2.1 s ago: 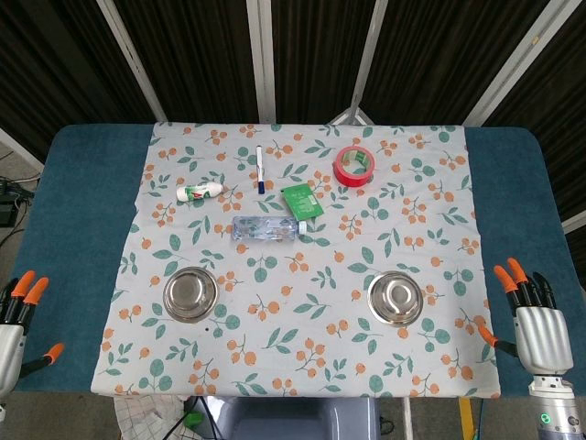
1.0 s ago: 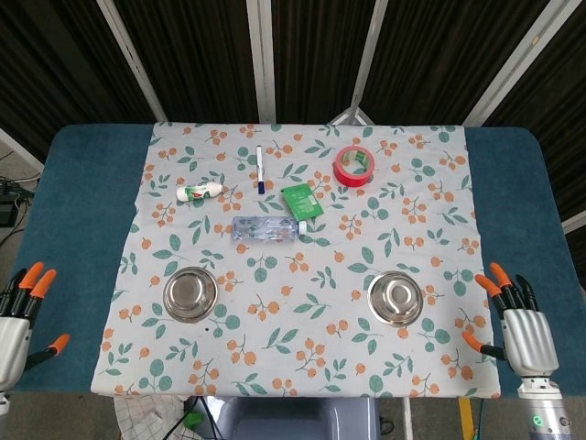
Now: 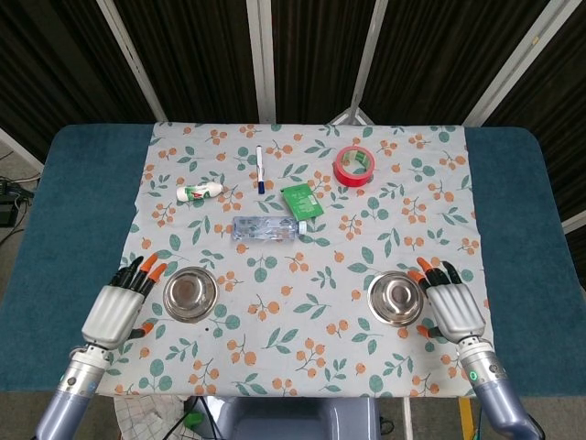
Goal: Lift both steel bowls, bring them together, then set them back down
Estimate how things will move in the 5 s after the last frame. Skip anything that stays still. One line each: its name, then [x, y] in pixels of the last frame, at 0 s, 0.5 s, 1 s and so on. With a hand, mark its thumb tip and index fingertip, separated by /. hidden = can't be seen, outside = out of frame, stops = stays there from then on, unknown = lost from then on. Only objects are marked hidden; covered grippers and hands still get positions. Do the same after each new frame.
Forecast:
steel bowl: [395, 299] [395, 299] [395, 299] [395, 299] [394, 298] [393, 299] [389, 302] [385, 303] [385, 296] [388, 289] [392, 287]
left robot hand: [151, 324]/[165, 265] [175, 319]/[189, 261] [190, 318]/[206, 263] [186, 322]/[204, 270] stops
right robot hand: [418, 327]/[409, 272] [407, 330]/[396, 273] [404, 329]/[394, 274] [404, 327]/[396, 273] [402, 326]/[392, 276] [397, 326]/[386, 278] [392, 325]/[381, 277] [388, 325]/[378, 277] [387, 319]/[380, 269] [390, 312]/[383, 262] [394, 310]/[387, 259]

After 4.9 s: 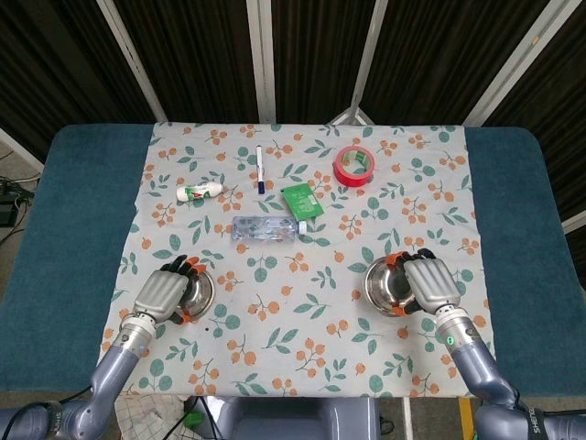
steel bowl: [187, 294] [189, 294] [186, 294] [185, 292] [189, 285] [200, 268] [198, 251] [212, 250] [227, 258] [239, 258] [244, 260]
steel bowl: [391, 287] [394, 286] [395, 285] [397, 284] [396, 278] [383, 263] [379, 247] [372, 252] [344, 257] [328, 247] [315, 255]
left robot hand: [188, 318]/[204, 269] [190, 319]/[205, 269] [188, 321]/[202, 272] [188, 318]/[201, 271] [193, 313]/[204, 264] [204, 300]/[214, 243] [204, 284]/[206, 224] [221, 287]/[220, 221] [235, 295]/[235, 229] [246, 294]/[247, 231] [252, 296]/[252, 232]
right robot hand: [394, 310]/[386, 259] [396, 309]/[390, 258] [398, 308]/[392, 258] [399, 307]/[393, 257] [397, 303]/[393, 252] [384, 287]/[384, 234] [382, 272]/[381, 217] [376, 279]/[372, 221] [350, 284]/[344, 224] [333, 274]/[328, 213] [322, 281]/[316, 219]

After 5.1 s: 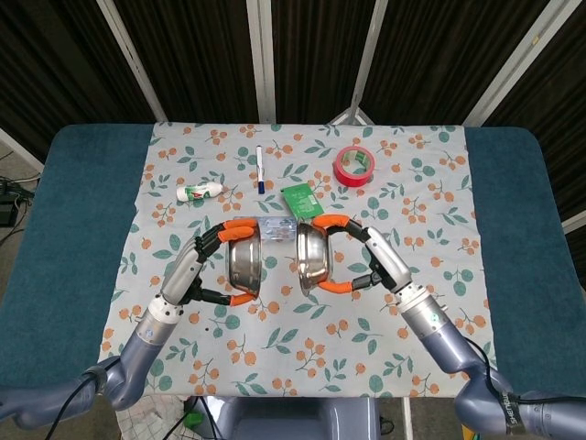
steel bowl: [244, 261] [252, 268] [257, 275] [255, 280] [234, 274] [236, 275] [253, 282] [248, 282] [210, 261] [194, 257] [191, 270]
steel bowl: [312, 258] [303, 263] [296, 272] [300, 272] [312, 262] [300, 273] [281, 289] [289, 282] [336, 260] [357, 266] [372, 271]
left robot hand: [253, 297]/[253, 233] [259, 303]/[260, 240] [265, 311]/[265, 248] [263, 316]/[263, 255] [244, 310]/[240, 249] [247, 310]/[241, 250] [263, 318]/[258, 259] [256, 318]/[253, 261] [217, 295]/[218, 239] [197, 288]/[206, 233] [191, 299]/[205, 247]
right robot hand: [320, 284]/[313, 221] [311, 290]/[305, 227] [304, 299]/[295, 235] [306, 301]/[297, 236] [318, 291]/[311, 226] [307, 302]/[297, 238] [288, 318]/[275, 253] [296, 311]/[285, 246] [341, 289]/[334, 227] [367, 293]/[353, 239] [386, 297]/[361, 251]

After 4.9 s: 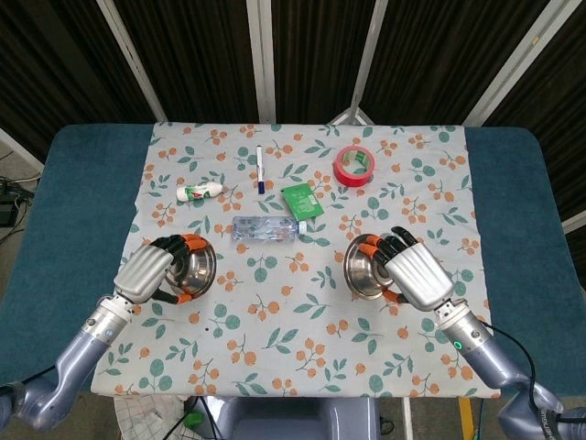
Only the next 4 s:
steel bowl: [190, 268] [191, 281] [184, 288] [185, 292] [184, 293] [180, 292] stops
steel bowl: [370, 267] [379, 287] [381, 292] [385, 293] [385, 297] stops
left robot hand: [190, 297]/[205, 244] [191, 308]/[207, 258] [184, 313]/[200, 265] [184, 318]/[202, 269] [183, 319]/[202, 268] [178, 318]/[200, 263] [174, 317]/[198, 258] [170, 311]/[192, 252] [134, 308]/[144, 242]
right robot hand: [384, 293]/[360, 247] [395, 310]/[365, 267] [395, 315]/[369, 272] [399, 314]/[371, 274] [399, 318]/[372, 277] [399, 320]/[373, 276] [398, 319]/[374, 273] [397, 311]/[379, 261] [411, 296]/[409, 243]

